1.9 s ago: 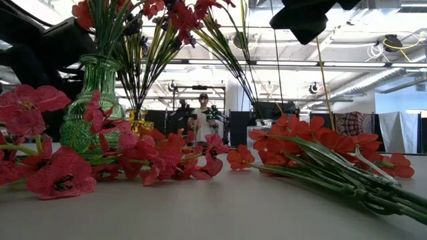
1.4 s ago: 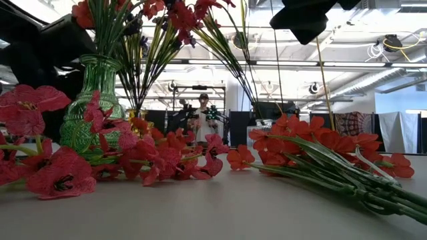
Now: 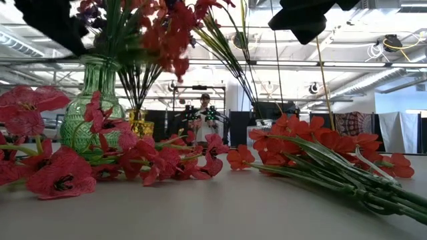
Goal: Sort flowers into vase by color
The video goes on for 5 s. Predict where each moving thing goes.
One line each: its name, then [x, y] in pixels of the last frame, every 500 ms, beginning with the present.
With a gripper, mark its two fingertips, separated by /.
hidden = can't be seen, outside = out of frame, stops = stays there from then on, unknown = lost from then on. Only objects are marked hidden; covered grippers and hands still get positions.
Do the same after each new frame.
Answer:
red artificial flower bunch: [130, 47] [115, 47] [90, 70] hidden hidden hidden hidden [18, 13] [45, 19] [68, 13] [92, 6]
robot's left gripper: [86, 59]/[86, 59] [63, 49]/[63, 48] [31, 59]/[31, 58] outside outside outside outside outside outside outside outside
robot's right gripper: [282, 8]/[271, 26] [282, 8]/[271, 26] [282, 9]/[271, 26] [282, 9]/[271, 26] [282, 9]/[270, 26] [282, 10]/[270, 26] [282, 10]/[270, 26] [279, 3]/[267, 20] outside/[263, 13] outside/[263, 13] outside/[264, 15]

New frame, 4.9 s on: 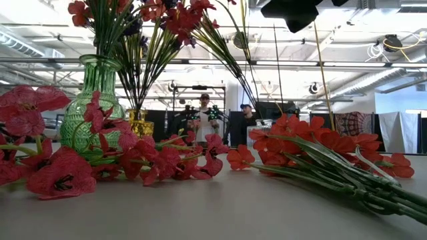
red artificial flower bunch: [91, 5] [94, 8] [98, 10] [107, 12] [112, 14] [113, 16] stops
robot's right gripper: outside/[264, 15] [277, 2]/[264, 17] [277, 1]/[264, 16] [276, 1]/[264, 16] [276, 0]/[263, 16] outside outside outside outside outside outside

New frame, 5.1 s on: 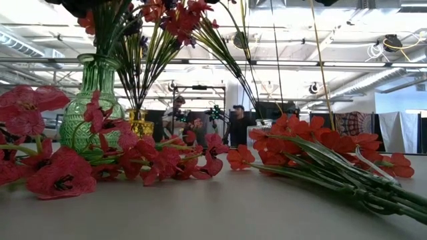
red artificial flower bunch: [112, 18] [110, 17] [111, 17] [112, 17] [103, 16] [94, 15] [99, 16] [107, 17] [107, 17] [108, 18] [109, 21]
green glass vase: [93, 115] [92, 115] [92, 115] [93, 115] [88, 114] [84, 113] [86, 114] stops

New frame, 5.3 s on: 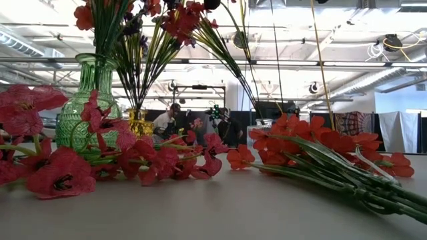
red artificial flower bunch: [109, 21] [108, 21] [107, 22] [102, 23] [100, 25] [98, 27] [97, 29] stops
green glass vase: [89, 114] [87, 114] [78, 112] stops
pink poppy bunch: [91, 151] [88, 151] [79, 152] stops
robot's right gripper: outside outside outside outside outside outside outside/[139, 14] outside/[170, 17] outside outside/[255, 16] outside/[294, 36]

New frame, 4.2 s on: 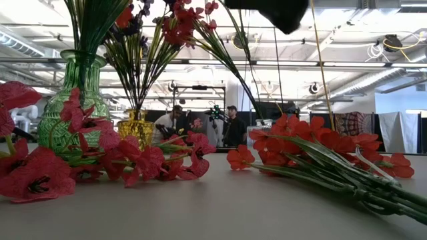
red artificial flower bunch: [328, 163] [328, 163] [328, 163] [328, 163] [328, 163] [321, 166] [312, 169] [307, 171] [296, 171] [281, 158] [267, 105]
robot's right gripper: outside/[228, 3] outside/[271, 23] [289, 8]/[312, 73] [311, 88]/[351, 141] [323, 122]/[372, 160] [306, 130]/[364, 177] [297, 147]/[359, 194] [300, 156]/[342, 189] [312, 167]/[324, 177] [299, 165]/[299, 165] [270, 82]/[270, 83]

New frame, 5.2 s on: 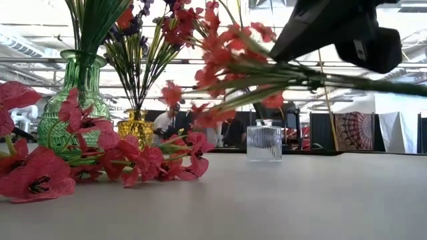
robot's left gripper: outside outside outside outside outside [5, 12]/outside [44, 17]/[31, 10] [61, 14]/[54, 8] [59, 15]/[51, 8] stops
robot's right gripper: [276, 60]/[276, 61] outside outside outside outside outside outside outside outside outside outside

